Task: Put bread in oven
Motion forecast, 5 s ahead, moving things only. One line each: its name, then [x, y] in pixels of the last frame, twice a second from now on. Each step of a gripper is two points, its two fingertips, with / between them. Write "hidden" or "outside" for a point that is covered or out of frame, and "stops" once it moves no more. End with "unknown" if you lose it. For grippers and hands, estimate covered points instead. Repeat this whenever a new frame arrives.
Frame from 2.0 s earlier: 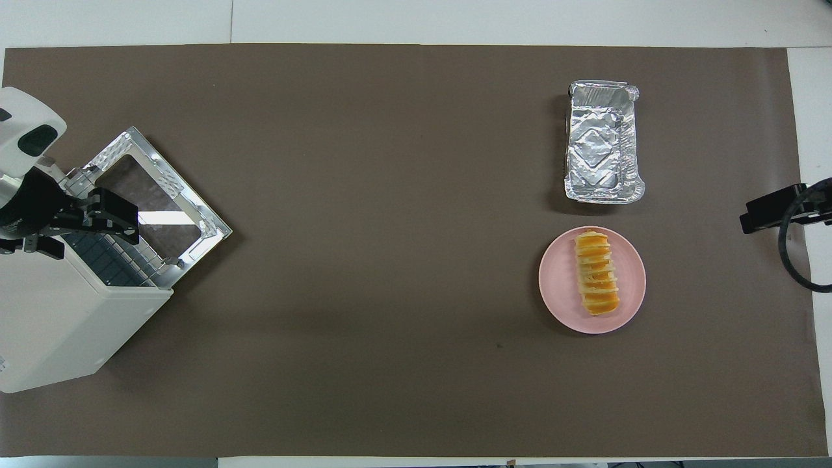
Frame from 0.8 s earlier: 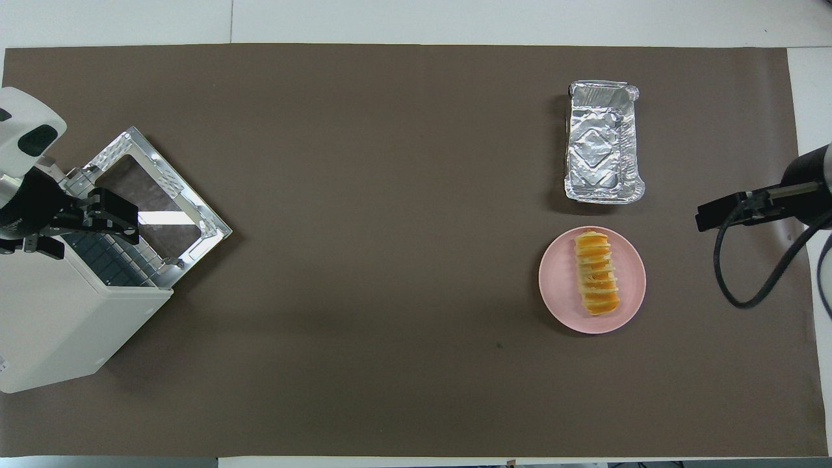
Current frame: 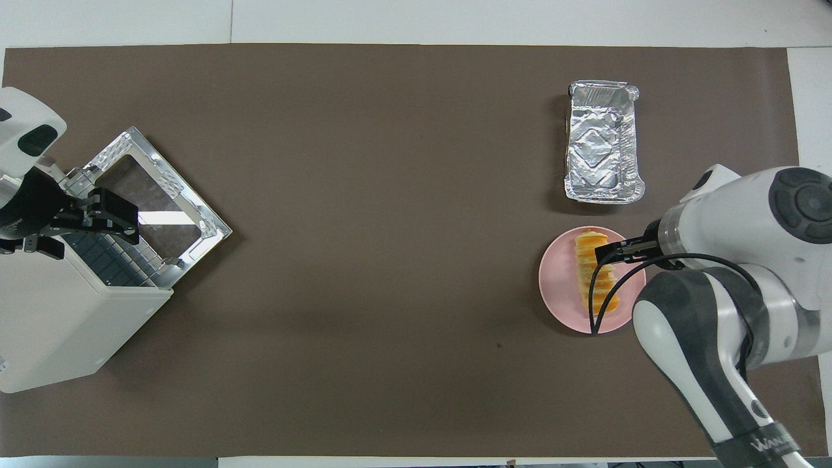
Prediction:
golden ridged bread: [597, 273] [597, 273] [597, 273] [597, 273] [604, 263] [624, 207] [634, 164] [624, 145] [607, 131] [598, 135] [597, 138]
robot's right gripper: [632, 248]/[583, 255] [618, 243]/[572, 249] [615, 243]/[572, 248] [597, 245]/[583, 246] [603, 234]/[597, 234] [626, 171]/[619, 171] [635, 116]/[628, 117] [615, 90]/[608, 90] [610, 94]/[604, 95] [597, 108]/[592, 108] [629, 108]/[587, 110]

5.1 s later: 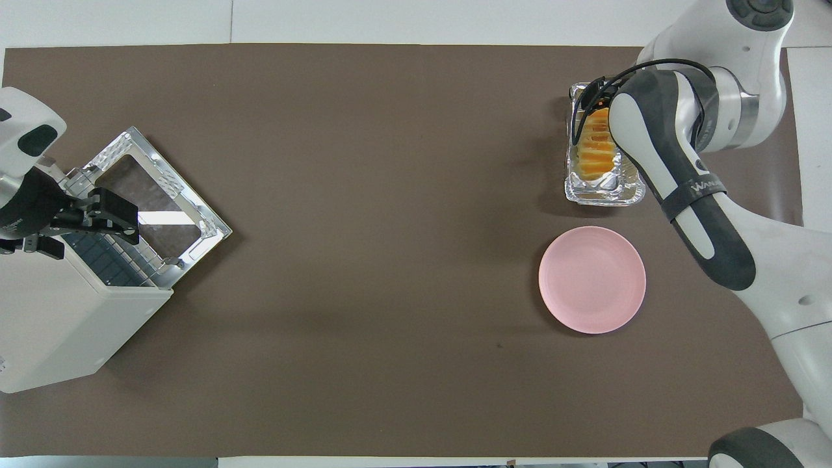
golden ridged bread: [597, 138] [597, 138] [597, 138] [597, 138] [598, 142] [576, 141] [493, 164] [404, 197] [381, 213] stops
aluminium foil tray: [605, 144] [605, 144] [605, 144] [604, 145] [604, 148] [583, 147] [495, 172] [401, 205] [378, 222] stops
robot's right gripper: [635, 106]/[589, 109] [666, 97]/[617, 103] [661, 120]/[616, 127] [643, 125]/[630, 128] [633, 123]/[632, 123] [617, 117]/[616, 117] [498, 149]/[497, 149] [417, 192]/[416, 192] [412, 205]/[411, 205] [432, 205]/[405, 205] [556, 167]/[500, 162]

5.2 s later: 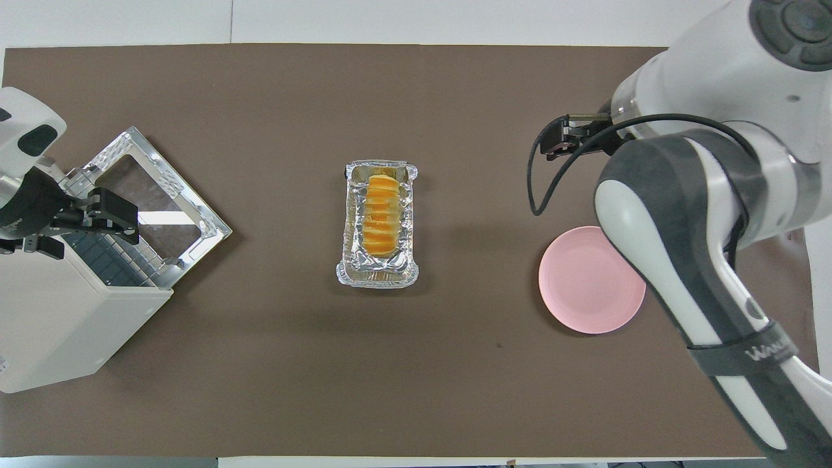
robot's left gripper: [130, 235]/[58, 250] [130, 235]/[58, 250] [130, 235]/[58, 250] [130, 235]/[58, 250] [130, 235]/[58, 250] [181, 219]/[111, 230] [396, 225]/[337, 239] [434, 220]/[385, 229] [431, 226]/[398, 231] [419, 227]/[408, 228] [407, 227]/[406, 227]
robot's right gripper: [618, 155]/[559, 153] [770, 160]/[703, 168] outside/[780, 207] outside/[787, 234] outside/[789, 239] outside/[791, 241] stops

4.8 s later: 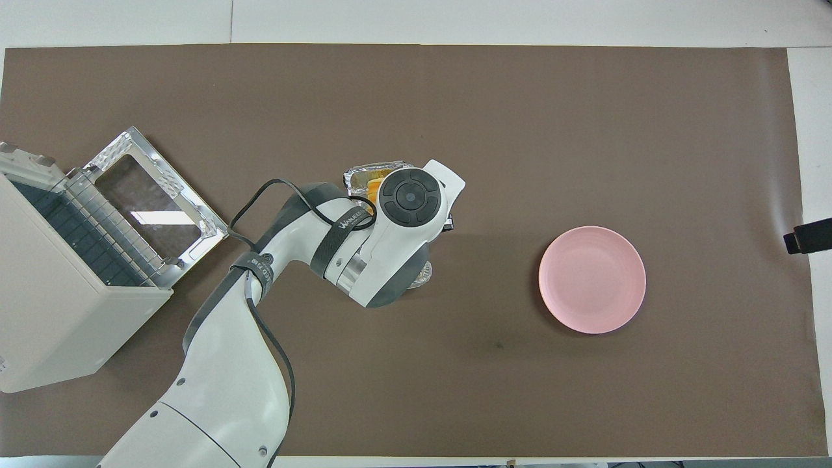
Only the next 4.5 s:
golden ridged bread: [387, 218] [375, 222] [160, 182] [114, 197] [86, 217] [79, 233] stops
aluminium foil tray: [383, 226] [371, 229] [154, 189] [111, 204] [82, 221] [76, 234] stops
robot's left gripper: [414, 229]/[414, 229] [361, 188]/[360, 188] [189, 158]/[188, 158] [146, 173]/[145, 174] [105, 198]/[104, 199] [106, 211]/[104, 212] [129, 186]/[93, 209] [127, 181]/[64, 199] [112, 218]/[42, 229] [111, 238]/[39, 240]

